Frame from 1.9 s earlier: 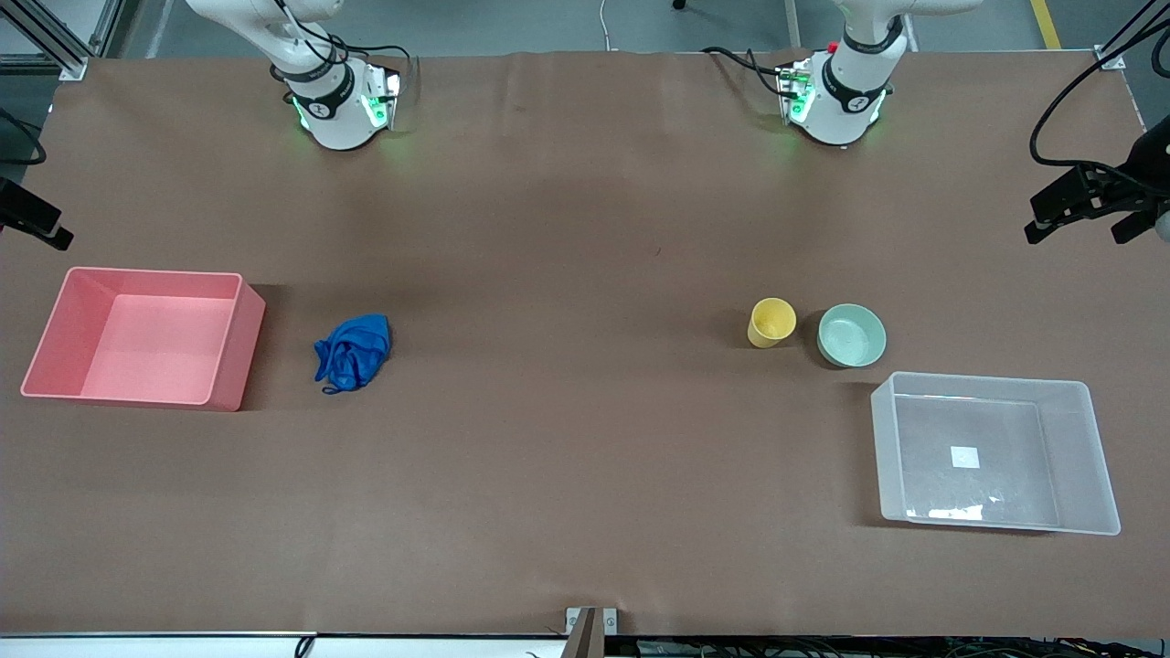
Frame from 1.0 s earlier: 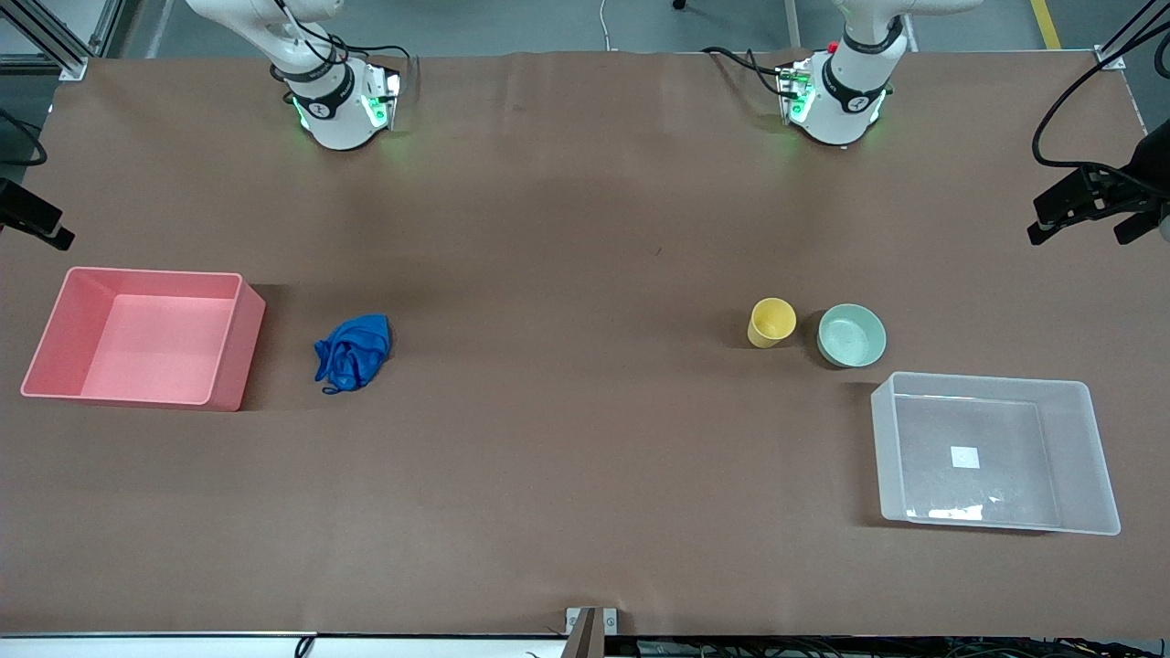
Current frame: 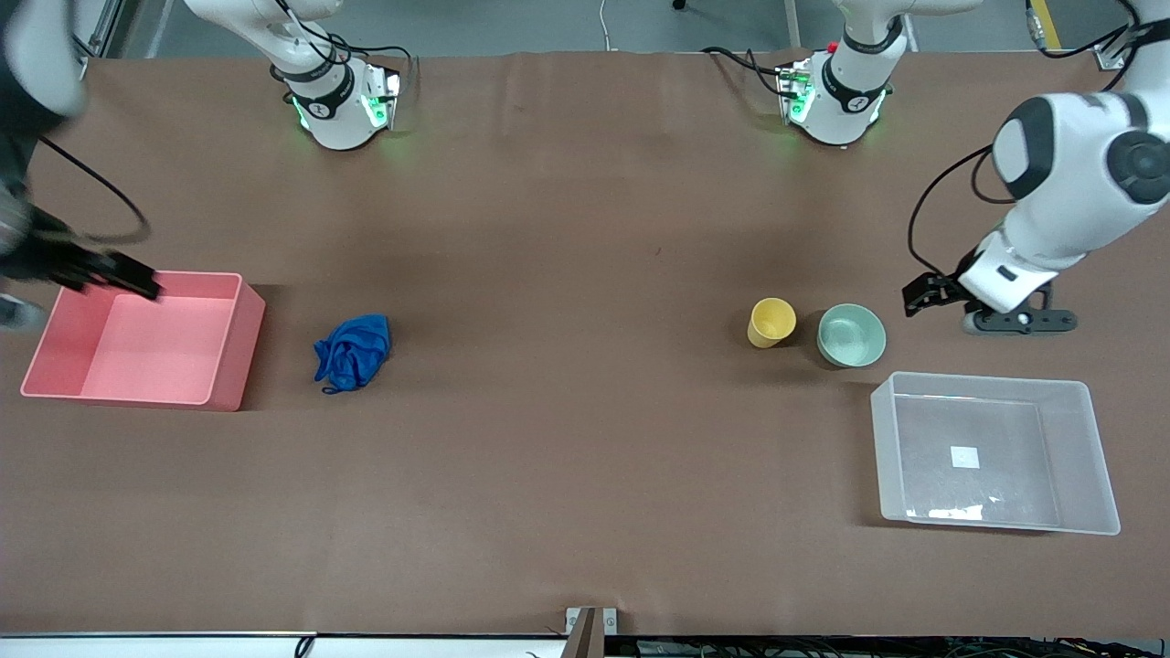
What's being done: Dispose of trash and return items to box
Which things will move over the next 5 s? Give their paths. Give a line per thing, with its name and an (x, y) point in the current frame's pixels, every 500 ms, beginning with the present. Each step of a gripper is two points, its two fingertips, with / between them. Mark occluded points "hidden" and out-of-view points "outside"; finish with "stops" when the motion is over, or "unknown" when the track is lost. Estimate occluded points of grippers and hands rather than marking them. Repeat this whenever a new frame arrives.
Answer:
blue cloth: (355, 353) (355, 353) (355, 353) (355, 353) (356, 351) (312, 329) (148, 297) (146, 313) (188, 344) stops
green bowl: (850, 336) (850, 336) (850, 336) (847, 336) (873, 339) (936, 366) (978, 420) (963, 449) (943, 460) stops
robot's left gripper: (910, 312)/(965, 313) (875, 329)/(923, 329) (862, 337)/(902, 337) (869, 342)/(879, 342) (897, 344)/(899, 344) (971, 362)/(973, 362) (1023, 433)/(1025, 434) (995, 453)/(996, 453) (977, 463)/(981, 464) (980, 473)/(1021, 476) (1002, 414)/(1070, 423)
robot's right gripper: (87, 284)/(154, 292) (269, 348)/(322, 351) (307, 361)/(355, 363) (321, 363)/(357, 365) (339, 363)/(346, 364) (293, 343)/(302, 344) (106, 310)/(114, 309) (113, 323)/(120, 323) (149, 352)/(173, 350) (80, 340)/(137, 344) (77, 275)/(143, 286)

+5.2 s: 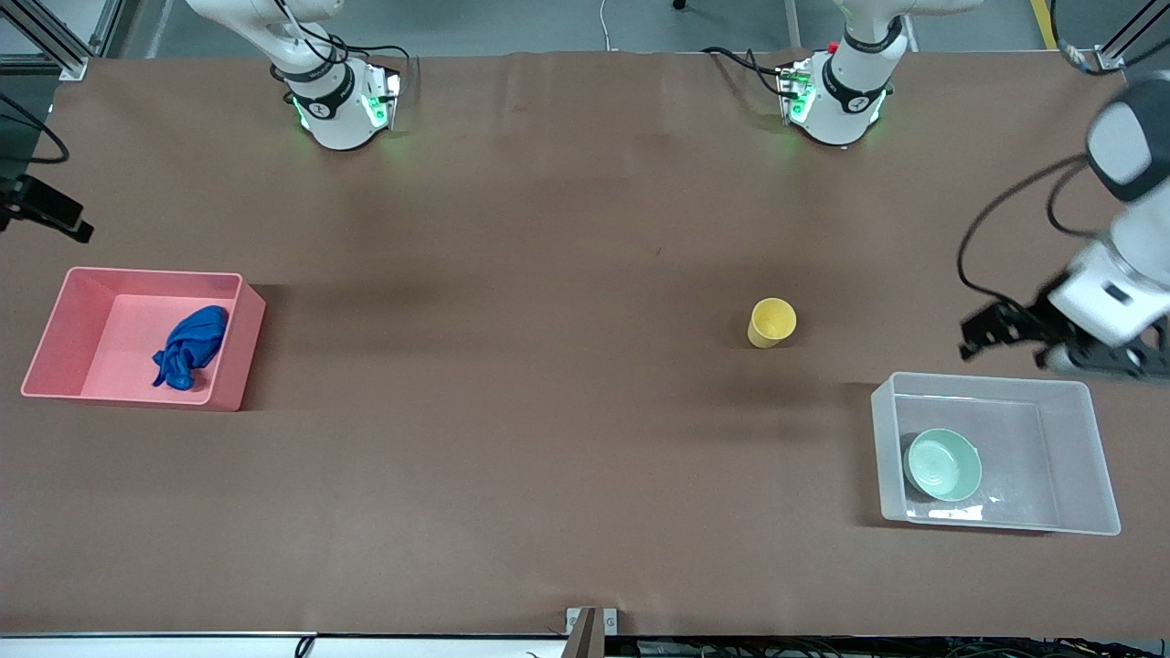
yellow cup: (771, 322) (771, 322) (771, 322) (771, 322) (774, 323) (818, 347) (882, 382) (938, 414) (982, 443) (960, 448) (957, 450)
robot's left gripper: (965, 356)/(1033, 363) (842, 287)/(902, 297) (792, 306)/(841, 316) (777, 321)/(815, 330) (787, 326)/(791, 327) (820, 343)/(822, 344) (943, 421)/(946, 421) (1027, 453)/(1029, 453) (1002, 450)/(1004, 450) (980, 452)/(986, 452) (999, 465)/(1044, 473)

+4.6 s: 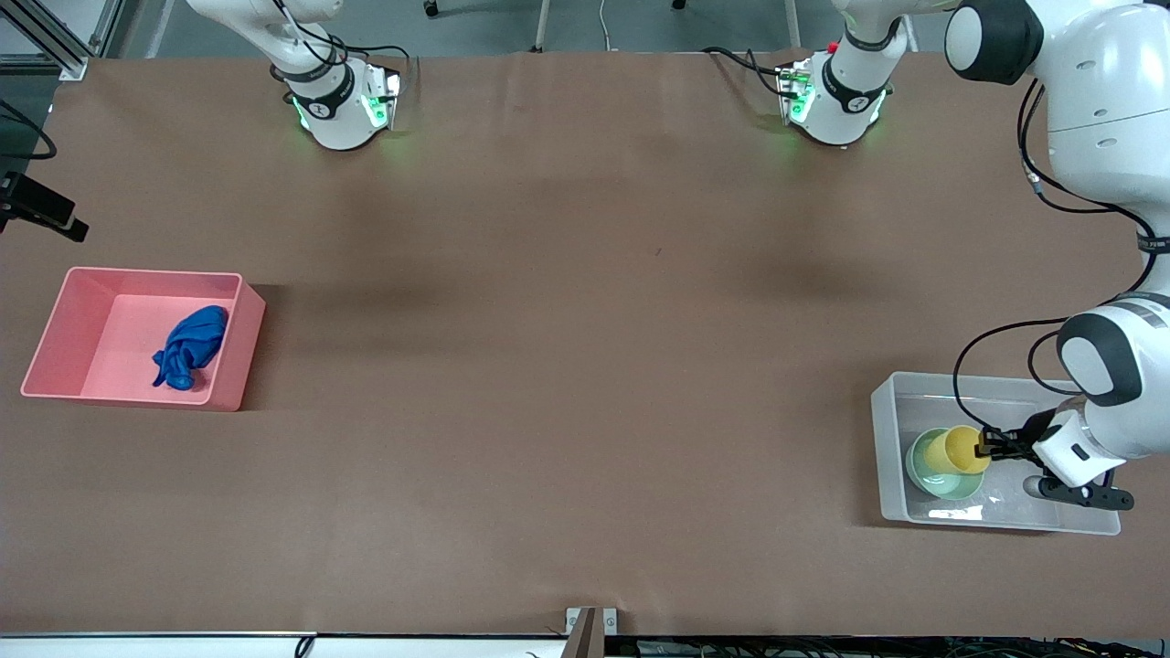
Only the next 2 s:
robot's left gripper: (978, 453)/(991, 456) (1011, 458)/(1071, 470) (1037, 330)/(1115, 345) (1037, 210)/(1123, 223) (1041, 210)/(1128, 218)

